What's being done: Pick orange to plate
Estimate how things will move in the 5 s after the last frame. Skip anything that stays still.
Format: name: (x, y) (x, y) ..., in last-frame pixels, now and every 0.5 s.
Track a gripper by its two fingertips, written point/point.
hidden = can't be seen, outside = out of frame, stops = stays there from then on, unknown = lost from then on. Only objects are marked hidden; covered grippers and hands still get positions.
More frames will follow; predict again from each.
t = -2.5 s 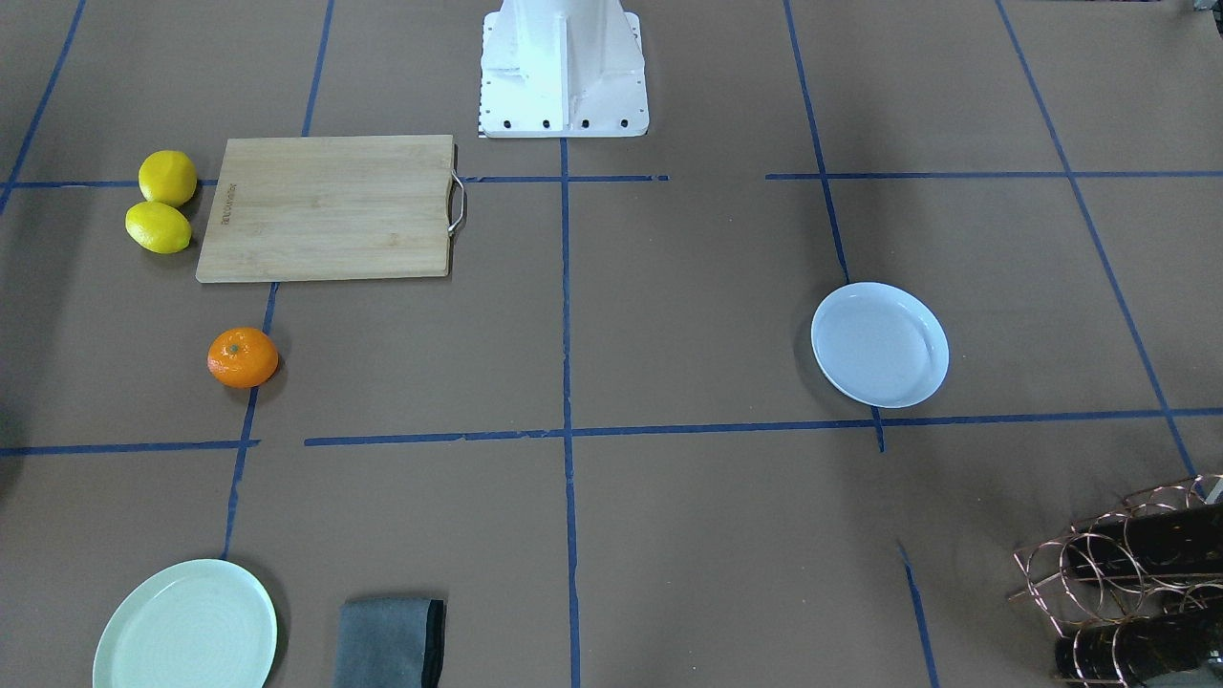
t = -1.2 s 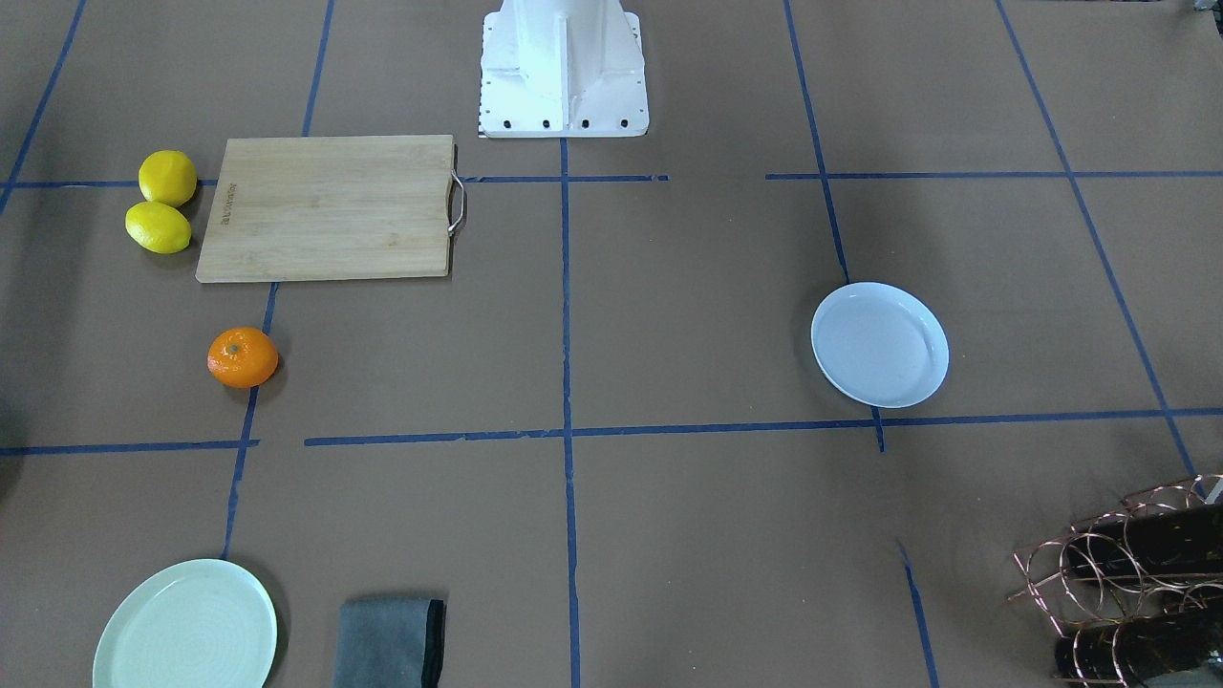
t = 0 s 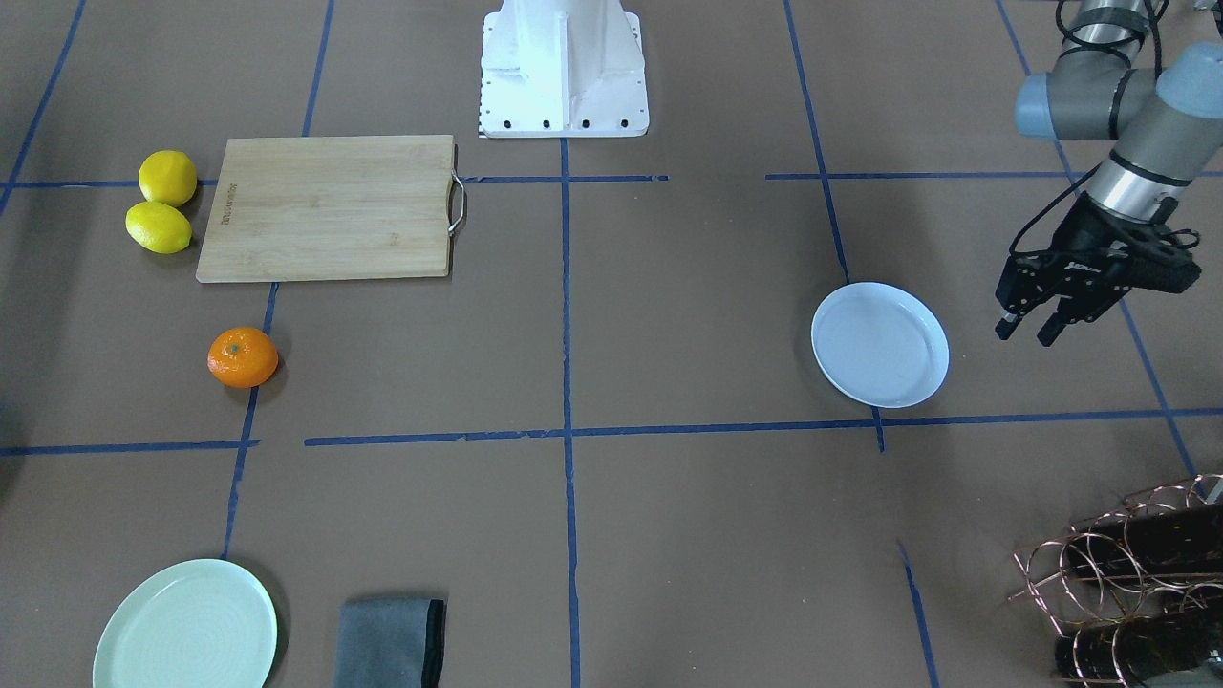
pale blue plate: (879, 344) (876, 344) (874, 344) (825, 343) (765, 342) (696, 345) (626, 349) (565, 352) stops
robot's left gripper: (1042, 343)/(1000, 336) (957, 342)/(922, 338) (941, 343)/(923, 341) (925, 339)/(923, 339) (849, 342)/(847, 342) (678, 350)/(676, 350) (641, 355)/(640, 355) (634, 351)/(632, 351) (665, 351)/(624, 342) (850, 344)/(775, 316) (1168, 339)/(1081, 311)

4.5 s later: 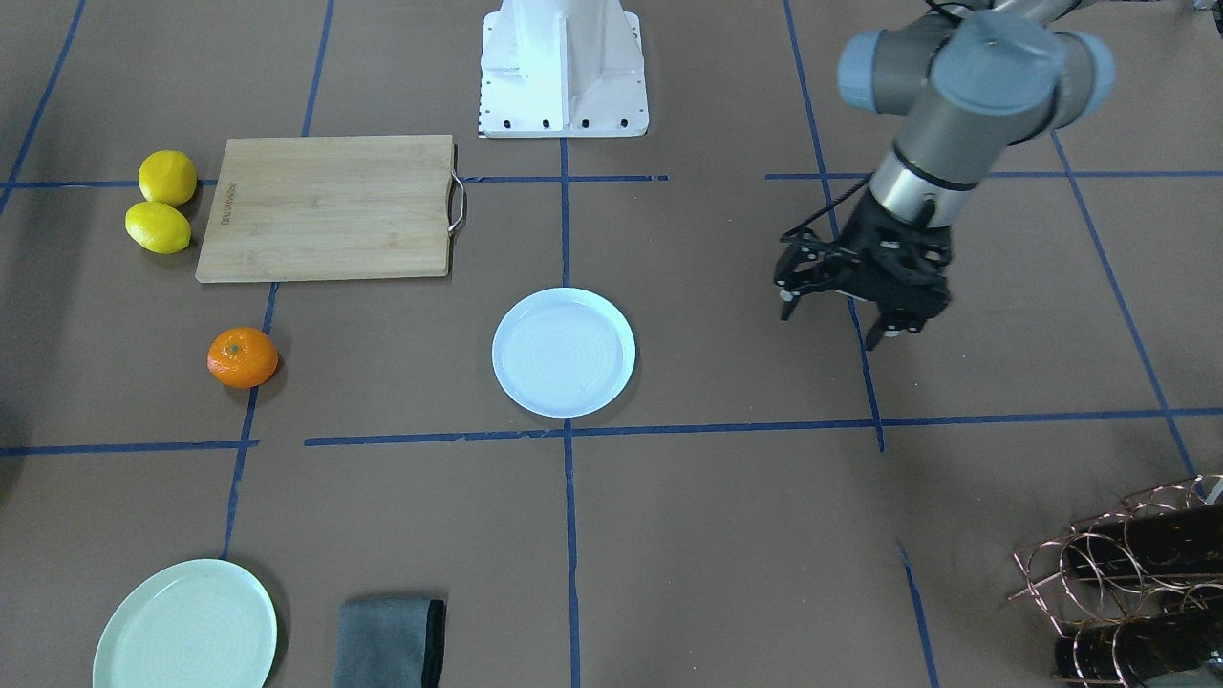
orange: (243, 357) (243, 357) (243, 357) (243, 357) (243, 357) (243, 357) (243, 357) (243, 357) (265, 360) (302, 365) (346, 368)
robot's left gripper: (865, 345)/(790, 316) (1183, 338)/(1096, 310) outside outside stops
robot's right gripper: outside outside outside (59, 290)/outside (211, 325)/(130, 344) (257, 352)/(182, 369) (270, 352)/(197, 369) (275, 355)/(203, 370) (279, 355)/(208, 371) (293, 362)/(232, 377) (392, 370)/(330, 381)

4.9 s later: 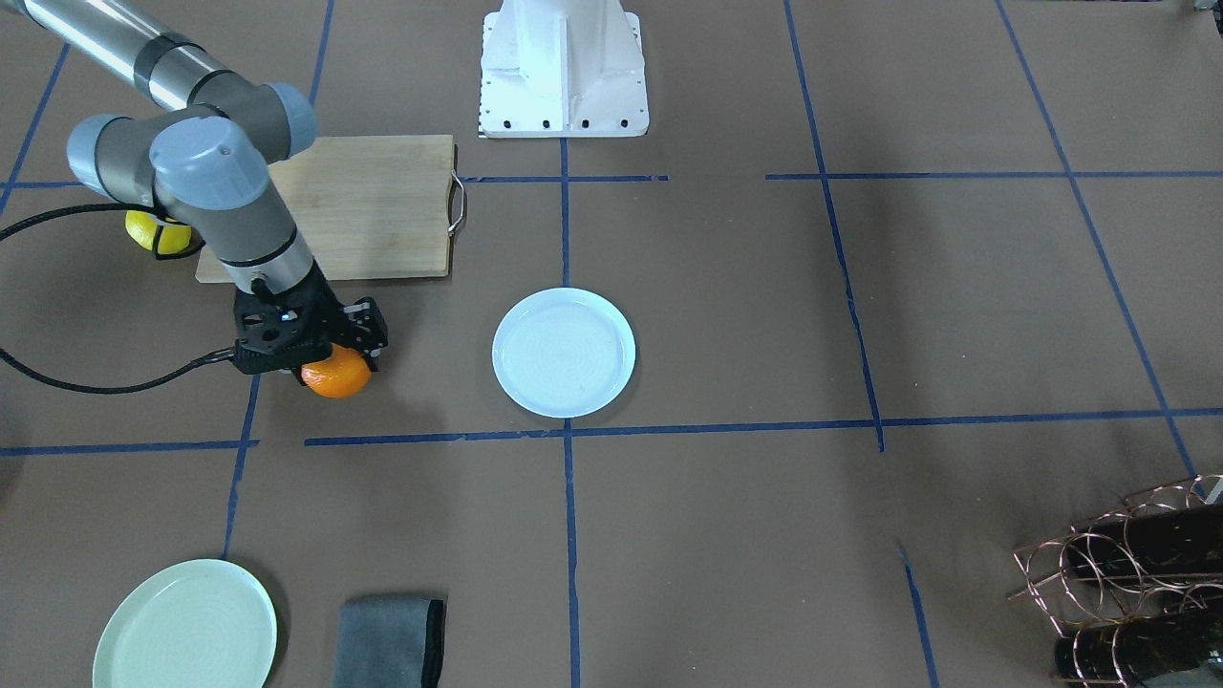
orange: (334, 369) (425, 361) (516, 353) (559, 348) stops
robot's right gripper: (372, 370)/(310, 382) (534, 374)/(473, 377) (582, 368)/(525, 367) (587, 358)/(531, 357) (594, 359)/(525, 360) (450, 392)/(369, 403) (103, 405)/(1, 441) outside outside outside outside

